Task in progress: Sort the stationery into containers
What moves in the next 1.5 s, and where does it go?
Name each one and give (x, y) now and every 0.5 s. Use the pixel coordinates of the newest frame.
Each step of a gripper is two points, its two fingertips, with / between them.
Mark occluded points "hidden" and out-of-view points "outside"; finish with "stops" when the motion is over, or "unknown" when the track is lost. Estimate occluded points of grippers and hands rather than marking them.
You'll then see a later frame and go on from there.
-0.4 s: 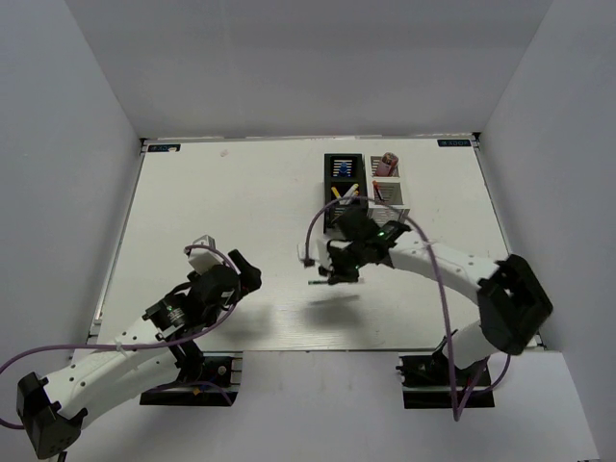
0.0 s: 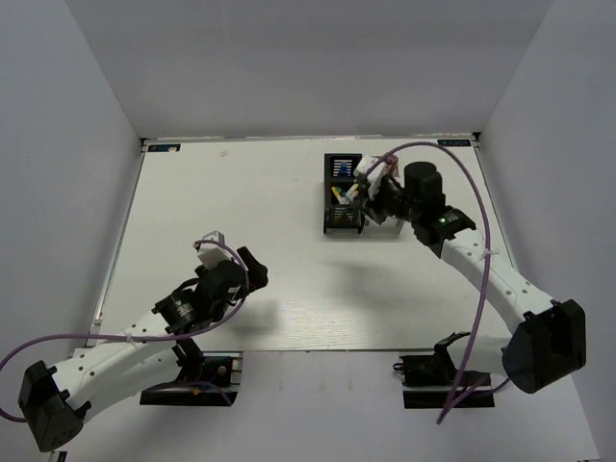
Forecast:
thin green pen: (363, 210) (371, 179) (377, 182) (382, 193)
robot's left gripper: (237, 278)/(265, 268) (240, 276)/(268, 267) (242, 274)/(271, 265) (260, 267)/(288, 264)
robot's right gripper: (352, 201)/(353, 200) (368, 173)/(369, 172) (375, 175)/(380, 169) (382, 174)/(401, 158)

